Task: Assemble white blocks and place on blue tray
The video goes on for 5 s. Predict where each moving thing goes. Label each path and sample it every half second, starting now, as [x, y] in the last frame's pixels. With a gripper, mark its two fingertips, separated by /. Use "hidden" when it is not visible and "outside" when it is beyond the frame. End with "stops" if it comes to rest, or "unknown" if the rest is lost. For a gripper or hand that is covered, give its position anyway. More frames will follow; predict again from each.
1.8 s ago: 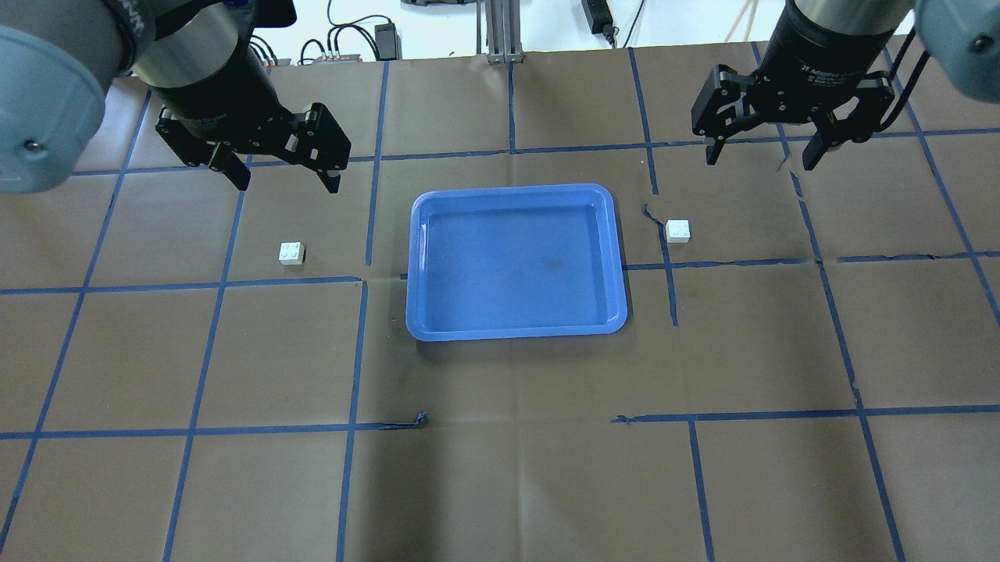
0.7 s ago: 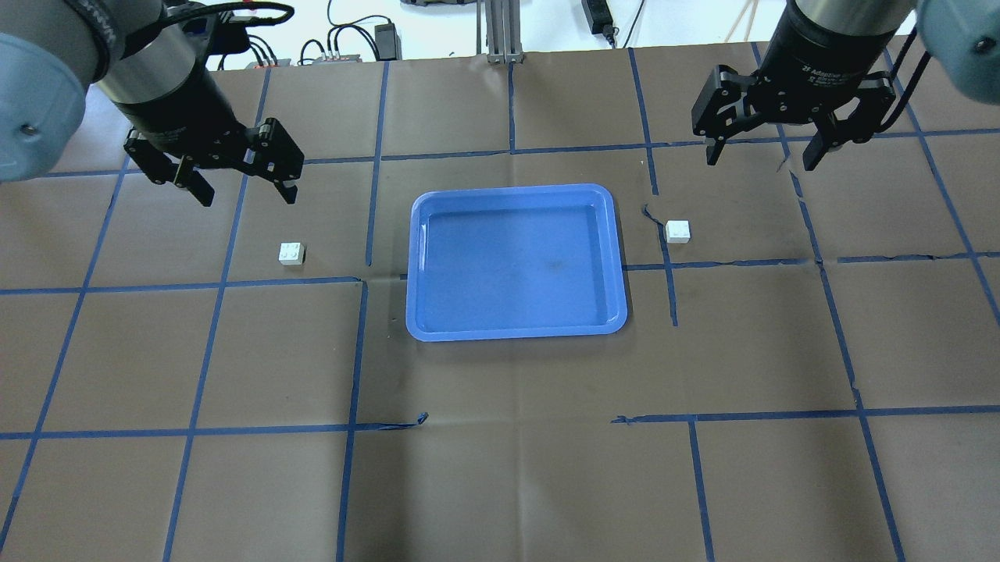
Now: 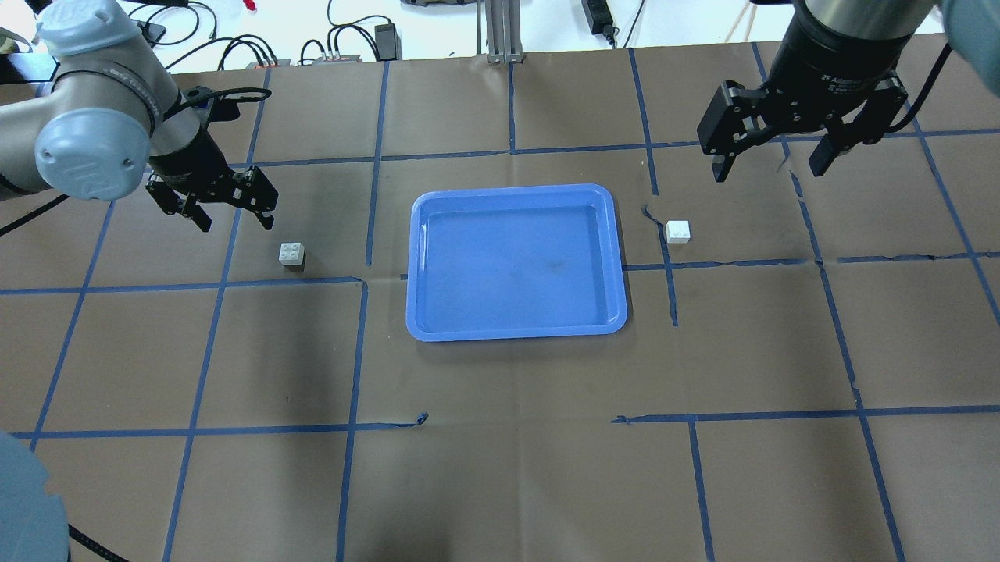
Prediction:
small white block: [291, 253] [291, 253] [291, 253] [291, 249] [337, 238] [403, 228] hidden hidden hidden [509, 284] [509, 284]
small white block: [677, 231] [677, 231] [677, 231] [677, 231] [677, 231] [677, 231] [677, 231] [677, 231] [677, 231] [677, 229] [683, 208]
robot's left gripper: [211, 224]/[268, 221] [243, 239]/[292, 239] [264, 248]/[309, 247] [280, 249]/[300, 249] [324, 232]/[343, 236] [440, 223]/[452, 239] [492, 254]/[494, 273] [511, 273]/[512, 292] [512, 256]/[513, 300] [484, 220]/[487, 273] [410, 198]/[419, 259]
robot's right gripper: [721, 175]/[809, 169] [755, 192]/[820, 147] [823, 187]/[835, 122] [837, 175]/[813, 115] [797, 197]/[776, 142] [730, 240]/[718, 189] [706, 261]/[695, 215] [691, 249]/[684, 203] [687, 252]/[680, 209] [680, 242]/[677, 221] [684, 220]/[682, 202]

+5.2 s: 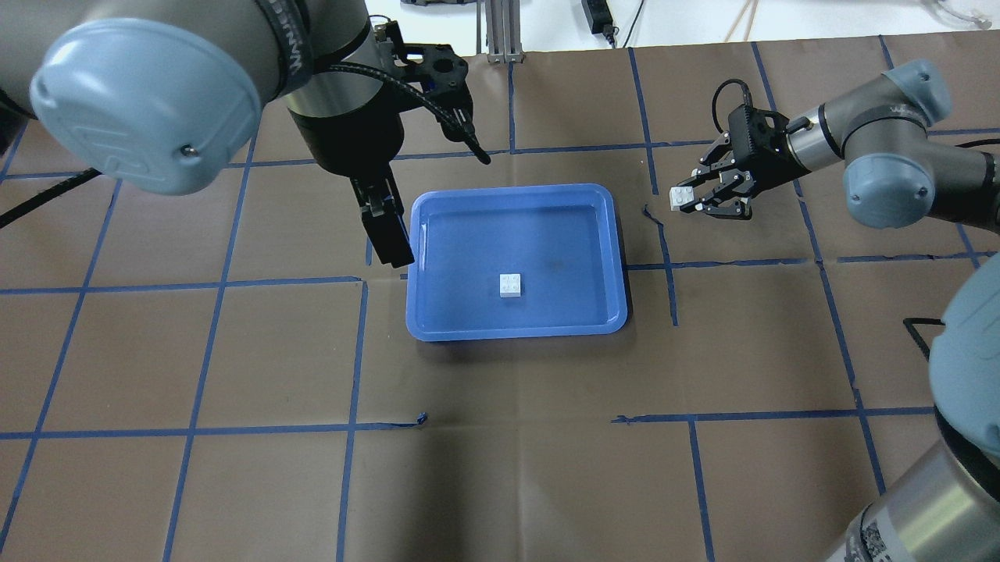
small white block: [681, 197] [605, 204] [556, 235] [540, 260] [531, 277] [531, 279] stops
robot's left gripper: [387, 197]/[405, 258] [316, 190]/[384, 225] [225, 162]/[311, 158] [208, 166]/[295, 158] stops
robot's right gripper: [680, 210]/[678, 191] [607, 214]/[605, 195] [554, 245]/[554, 225] [545, 276]/[545, 257] [534, 286]/[534, 267] [534, 289]/[534, 270] [534, 294]/[535, 274] stops

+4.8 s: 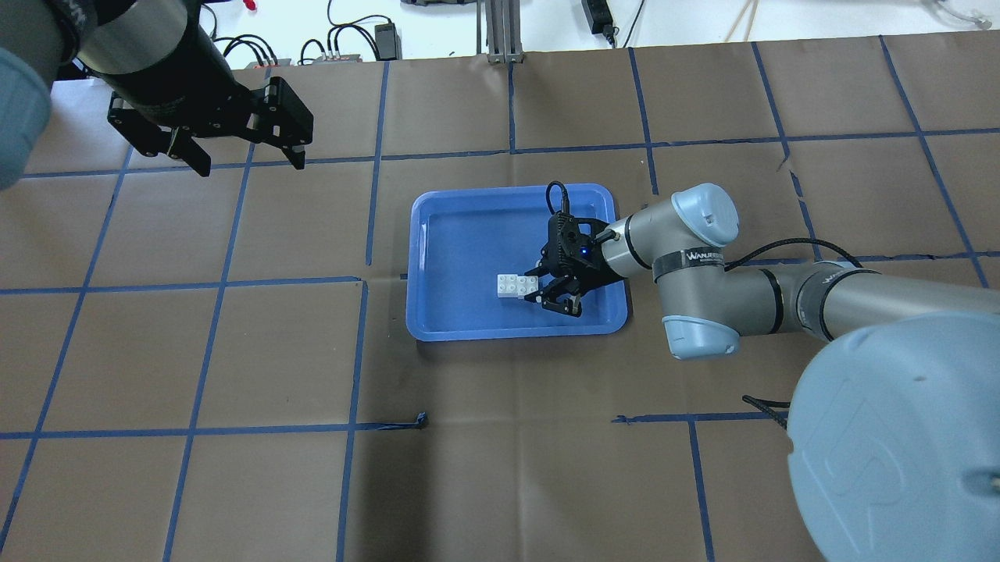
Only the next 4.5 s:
robot's right gripper: [529, 297]/[529, 278] [529, 296]/[529, 277] [529, 295]/[529, 276] [530, 299]/[530, 273] [531, 302]/[531, 267] [543, 281]/[550, 233] [586, 250]/[615, 210] [646, 221]/[706, 198] [708, 160]/[796, 156] [708, 162]/[800, 165]

